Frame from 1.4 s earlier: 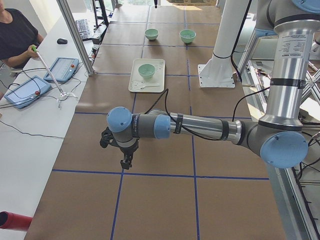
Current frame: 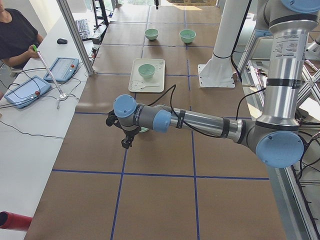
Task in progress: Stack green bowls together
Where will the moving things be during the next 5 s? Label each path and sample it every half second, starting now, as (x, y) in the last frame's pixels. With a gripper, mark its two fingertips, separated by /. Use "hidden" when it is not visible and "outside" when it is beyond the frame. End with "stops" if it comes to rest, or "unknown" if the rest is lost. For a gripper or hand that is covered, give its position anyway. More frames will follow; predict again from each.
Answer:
green bowl: (143, 125) (143, 125) (143, 125) (143, 125) (142, 120) (140, 108) (137, 78) (141, 73) (144, 69) (146, 68) (146, 70)
robot's left gripper: (130, 146)/(139, 131) (137, 137)/(142, 123) (135, 138)/(139, 126) (139, 137)/(142, 127) (141, 132)/(141, 131) (135, 111)/(136, 110) (142, 82)/(142, 81) (147, 72)/(146, 72) (148, 72)/(147, 72) (148, 73)/(148, 73) (148, 76)/(146, 70)

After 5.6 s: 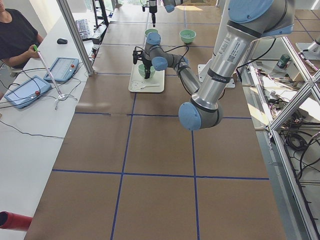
green bowl: (151, 34) (151, 34) (151, 34) (151, 35) (146, 41) (148, 51) (149, 61) (148, 64) (147, 66) stops
robot's left gripper: (146, 78)/(146, 68) (146, 79)/(146, 68) (146, 79)/(146, 68) (141, 80)/(142, 69) (135, 96)/(139, 85) (132, 105)/(136, 94) (132, 105)/(136, 94) (132, 105)/(136, 93) (132, 105)/(136, 93) (132, 105)/(136, 93) (130, 107)/(135, 96)
robot's right gripper: (155, 27)/(154, 24) (153, 33)/(152, 30) (153, 34)/(152, 32) (150, 33)/(150, 33) (149, 45)/(149, 45) (154, 59)/(154, 59) (153, 63)/(153, 62) (151, 63)/(152, 63) (151, 64)/(151, 63) (150, 64)/(152, 63) (146, 54)/(150, 51)

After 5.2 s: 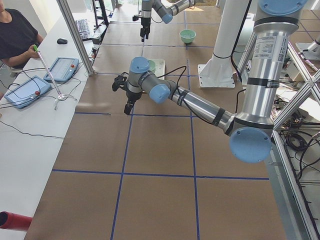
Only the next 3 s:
robot's left gripper: (128, 112)/(134, 101) (117, 143)/(126, 129) (121, 164)/(129, 147) (128, 167)/(136, 150) (127, 165)/(135, 149) (130, 168)/(138, 151) (131, 168)/(139, 151)
robot's right gripper: (144, 45)/(148, 42) (145, 22)/(146, 19) (151, 6)/(150, 2) (154, 5)/(153, 1) stops

